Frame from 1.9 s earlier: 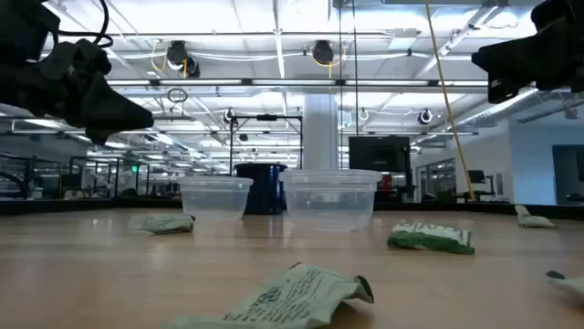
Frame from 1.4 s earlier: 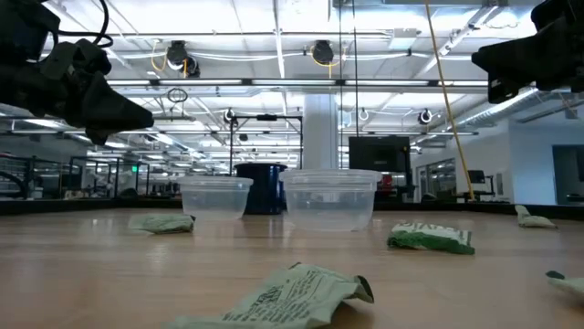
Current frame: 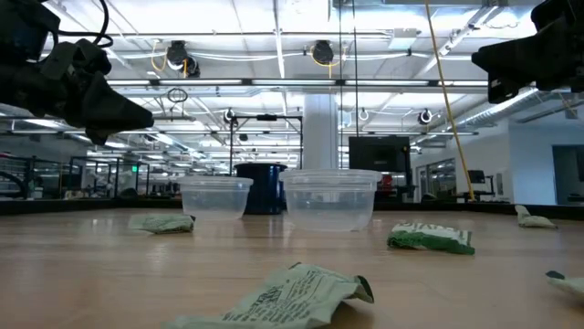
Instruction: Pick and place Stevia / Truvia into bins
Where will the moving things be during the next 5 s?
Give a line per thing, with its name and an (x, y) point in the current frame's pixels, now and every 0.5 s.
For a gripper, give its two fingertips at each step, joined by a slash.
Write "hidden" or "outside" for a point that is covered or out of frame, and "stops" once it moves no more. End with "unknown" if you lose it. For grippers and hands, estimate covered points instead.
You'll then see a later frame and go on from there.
robot's left gripper: (153, 123)/(151, 117) (153, 123)/(151, 117) (153, 123)/(151, 117) (153, 123)/(151, 117) (152, 124)/(151, 118) (153, 121)/(152, 115) (158, 106)/(156, 99) (161, 78)/(160, 69) (164, 71)/(163, 61) (186, 95)/(185, 89) (173, 153)/(168, 145)

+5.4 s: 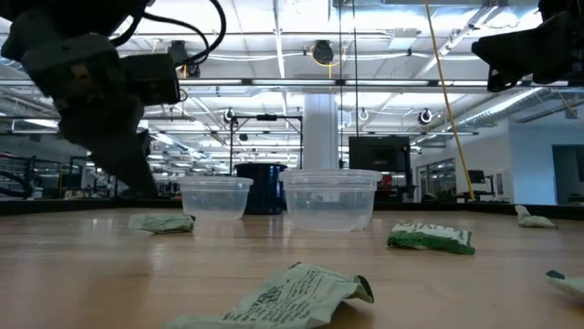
pale green sweetener packet: (162, 223) (162, 223) (163, 223) (164, 224) (164, 224) (165, 223) (182, 187) (208, 159) (208, 196) (209, 202) (210, 205)
robot's left gripper: (157, 196)/(153, 190) (161, 209)/(159, 204) (167, 230)/(167, 226) (179, 199)/(179, 199) (176, 164)/(174, 160) (167, 228)/(160, 230) (186, 187)/(185, 187) (215, 162)/(215, 162) (211, 188)/(210, 189) (218, 178)/(217, 179) (261, 104)/(261, 104)
robot's right gripper: (480, 52)/(476, 54) (470, 64)/(465, 68) (465, 71)/(458, 78) (465, 71)/(458, 78) (465, 71)/(458, 79) (465, 72)/(458, 79) (465, 72)/(458, 79) (465, 71)/(458, 78) (465, 72)/(458, 79) (465, 65)/(458, 72) (444, 30)/(438, 37)

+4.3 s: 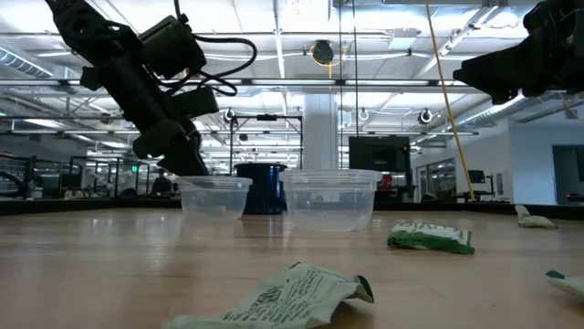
pale green sweetener packet: (535, 218) (535, 218) (535, 218) (535, 218) (542, 220) (550, 221) (526, 205) (480, 177) (378, 113) (334, 156) (330, 201)
robot's left gripper: (213, 186)/(212, 188) (248, 127)/(248, 128) (261, 102)/(262, 102) (249, 116)/(249, 116) (250, 115)/(250, 115) (254, 111)/(255, 111) (254, 111)/(255, 111) (254, 111)/(255, 111) (255, 110)/(256, 109) (243, 76)/(244, 74) (190, 48)/(184, 38)
robot's right gripper: (465, 72)/(458, 78) (459, 40)/(453, 48) (443, 90)/(437, 91) (497, 165)/(495, 165) (513, 195)/(506, 192) (516, 178)/(506, 180) (527, 202)/(516, 200) (478, 165)/(478, 165) (392, 77)/(391, 77) (327, 169)/(326, 169) (332, 187)/(328, 182)

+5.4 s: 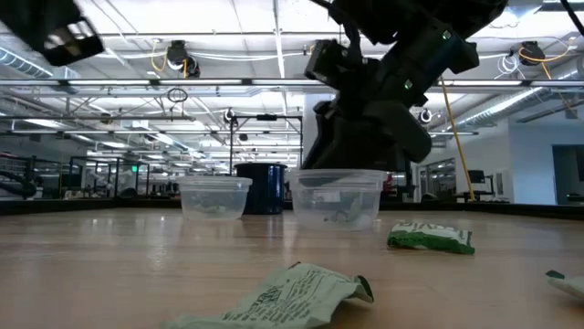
pale green sweetener packet: hidden hidden hidden hidden (120, 154) (196, 151) (212, 177) (219, 202) (217, 211) stops
green and white Truvia packet: (431, 238) (431, 238) (431, 238) (431, 238) (431, 238) (431, 238) (431, 238) (431, 238) (430, 235) (425, 225) (413, 225)
robot's left gripper: (36, 48)/(15, 28) outside outside outside (125, 157)/(125, 158) (201, 149)/(201, 149) (219, 178)/(219, 178) (227, 171)/(224, 174) (241, 115)/(240, 115) stops
robot's right gripper: (322, 178)/(317, 172) (303, 154)/(299, 149) (295, 145)/(292, 140) (294, 143)/(291, 138) (300, 123)/(295, 118) (351, 86)/(348, 83) (356, 89)/(353, 86) (418, 104)/(404, 111) (458, 184)/(431, 185) (456, 245)/(421, 231) (436, 237)/(425, 232)

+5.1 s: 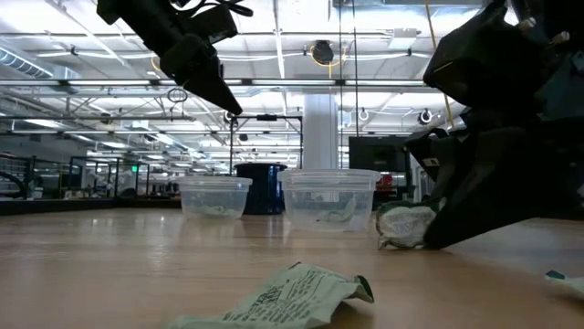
green and white Truvia packet: (411, 225) (374, 82) (337, 121) (329, 166) (333, 187) (336, 200) stops
robot's left gripper: (241, 112)/(240, 112) (241, 112)/(240, 112) (249, 105)/(248, 104) stops
robot's right gripper: (429, 234)/(424, 231) (384, 76)/(384, 76) (354, 110)/(354, 110) (348, 167)/(347, 167) (338, 152)/(333, 149) (458, 50)/(449, 57) outside outside outside outside (425, 131)/(425, 131)

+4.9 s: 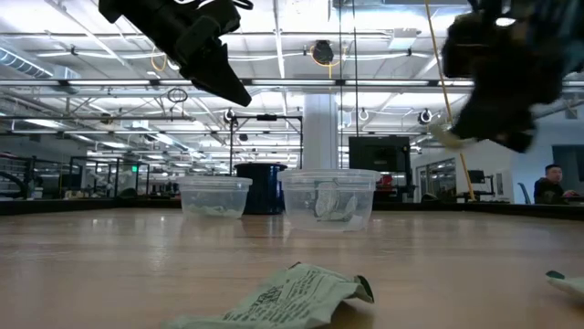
pale green sweetener packet: (451, 138) (397, 162) (343, 186) (325, 199) (323, 201) (322, 202) (322, 202) hidden hidden (322, 202) (322, 202)
pale green sweetener packet: (281, 300) (281, 300) (281, 300) (281, 300) (281, 300) (281, 300) (281, 300) (281, 300) (288, 301) (272, 224) (230, 180)
robot's left gripper: (249, 103)/(250, 101) (252, 100)/(253, 97) (252, 98)/(254, 97) (253, 97)/(255, 95) (261, 72)/(258, 64) (244, 34)/(223, 16) (319, 128)/(288, 116) (375, 217)/(337, 220) (345, 284)/(283, 306) (294, 202)/(290, 202) (225, 104)/(224, 104)
robot's right gripper: (458, 133)/(458, 133) (358, 111)/(358, 111) (342, 169)/(342, 169) (338, 167)/(338, 167) (355, 42)/(354, 47) (377, 42)/(376, 48) (382, 46)/(380, 51) (381, 43)/(379, 48) (386, 35)/(383, 42) stops

